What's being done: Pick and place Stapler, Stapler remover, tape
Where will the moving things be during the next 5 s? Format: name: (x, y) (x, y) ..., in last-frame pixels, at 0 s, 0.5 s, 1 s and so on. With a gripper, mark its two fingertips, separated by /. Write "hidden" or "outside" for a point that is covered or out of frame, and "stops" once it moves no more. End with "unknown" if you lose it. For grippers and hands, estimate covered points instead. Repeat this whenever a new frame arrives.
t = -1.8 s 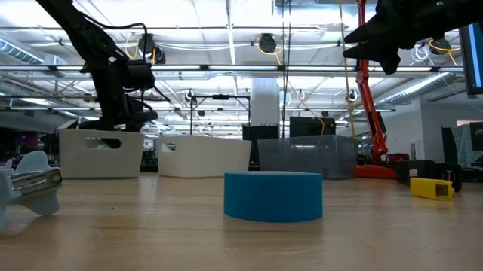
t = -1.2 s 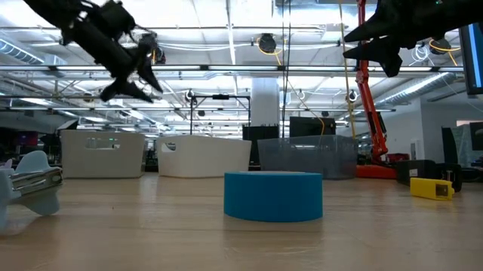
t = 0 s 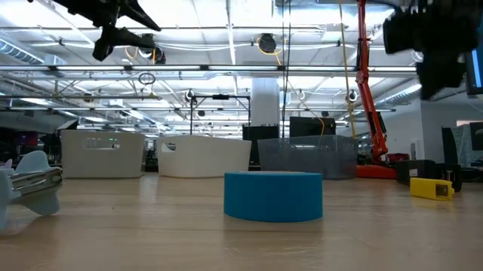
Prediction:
black stapler: (427, 175) (427, 175) (427, 175) (427, 175) (431, 175) (439, 175) (436, 172) (410, 151) (363, 112) (318, 77) (285, 53)
robot's left gripper: (155, 47)/(161, 31) (153, 51)/(159, 37) (153, 51)/(158, 37) (153, 51)/(159, 37) (153, 51)/(159, 37) (153, 51)/(159, 37) (155, 48)/(160, 33) (155, 47)/(161, 32) (173, 48)/(178, 30) (209, 22)/outside (229, 28)/(231, 4)
robot's right gripper: (425, 92)/(426, 100) (441, 118)/(448, 121) (446, 136)/(469, 141) (428, 153)/(461, 158) (420, 171)/(453, 179) (428, 171)/(446, 176) (425, 168)/(436, 171) (395, 149)/(404, 154) (351, 110)/(357, 118) (315, 73)/(318, 81) (292, 54)/(294, 63)

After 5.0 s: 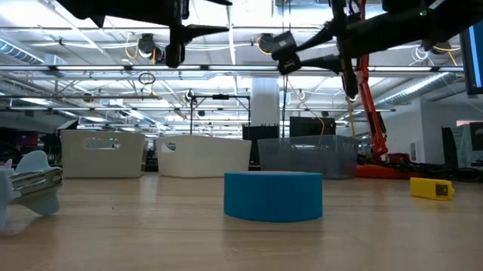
black stapler: (285, 53) (275, 53) (275, 48) (269, 43) (265, 41) (264, 41) (264, 41) (264, 38) stops
robot's left gripper: (229, 28)/(231, 4) (228, 27)/(234, 6) (223, 32)/(233, 16) (245, 31)/(258, 21) (238, 47)/(251, 41) (242, 48)/(256, 42) (237, 47)/(251, 44) (237, 50)/(251, 45) (241, 38)/(254, 33) (243, 45)/(256, 39) (240, 36)/(252, 30)
robot's right gripper: (292, 54)/(294, 63) (284, 48)/(287, 55) (288, 39)/(292, 45) (283, 35)/(287, 42) (279, 32)/(282, 39) (283, 35)/(286, 41) (281, 35)/(284, 42) (280, 31)/(283, 38) stops

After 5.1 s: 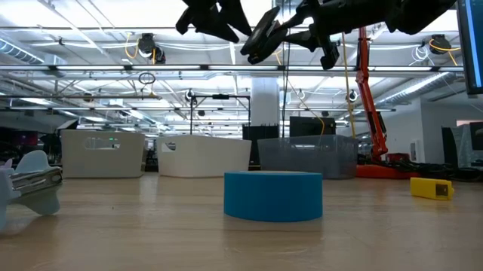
black stapler: (263, 37) (263, 37) (264, 37) (264, 36) (265, 36) (230, 45) (195, 54) (163, 71) (137, 100) (110, 129) (111, 135)
robot's left gripper: (239, 39)/(250, 33) (237, 47)/(257, 34) (242, 44)/(264, 30) (248, 51)/(269, 35) (255, 54)/(271, 42) (257, 56)/(267, 47) (218, 57)/(229, 50) (141, 77)/(154, 73) (110, 120)/(125, 113) (119, 136)/(133, 127) (123, 144)/(138, 135)
robot's right gripper: (279, 30)/(282, 38) (279, 31)/(282, 39) (279, 31)/(282, 38) (279, 30)/(282, 38) (278, 30)/(281, 37) (278, 29)/(282, 37) (273, 22)/(280, 39) (272, 20)/(279, 39) stops

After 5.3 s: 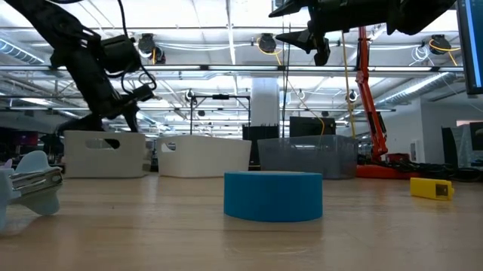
black stapler: (110, 143) (112, 144) (112, 144) (112, 144) (113, 145) (118, 146) (123, 148) (125, 149) hidden hidden hidden
beige plastic basket: (107, 154) (112, 154) (112, 154) (112, 154) (113, 154) (117, 154) (122, 154) (124, 154) stops
robot's left gripper: (126, 152)/(140, 144) (123, 155)/(146, 142) (122, 155)/(147, 141) (127, 151)/(138, 146) (124, 150)/(137, 145) (130, 148)/(143, 143) (142, 157)/(155, 151) (143, 156)/(154, 151) (147, 154)/(154, 150) (150, 152)/(153, 150) (152, 151)/(152, 151)

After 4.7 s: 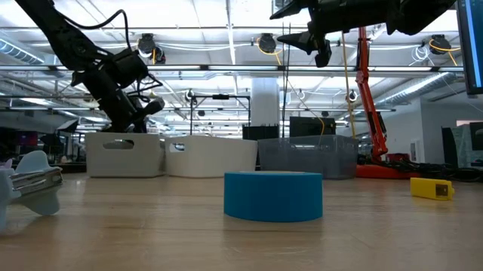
robot's left gripper: (151, 151)/(152, 150) (152, 151)/(152, 151) (147, 150)/(147, 150) (158, 131)/(158, 131) (159, 141)/(159, 141) (154, 129)/(162, 116) (122, 113)/(127, 104) (83, 94)/(81, 81) (51, 139)/(37, 131) (40, 166)/(17, 164) (48, 165)/(23, 164)

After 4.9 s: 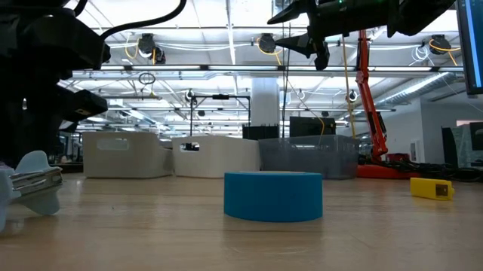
robot's left gripper: (39, 166)/(16, 164) (61, 163)/(7, 161) (61, 174)/(6, 176) (49, 198)/(10, 202) (60, 182)/(50, 181) (138, 108)/(139, 105) (144, 118)/(148, 118) (146, 144)/(151, 144) (152, 147)/(156, 147) (152, 146)/(162, 145) (173, 99)/(180, 93)

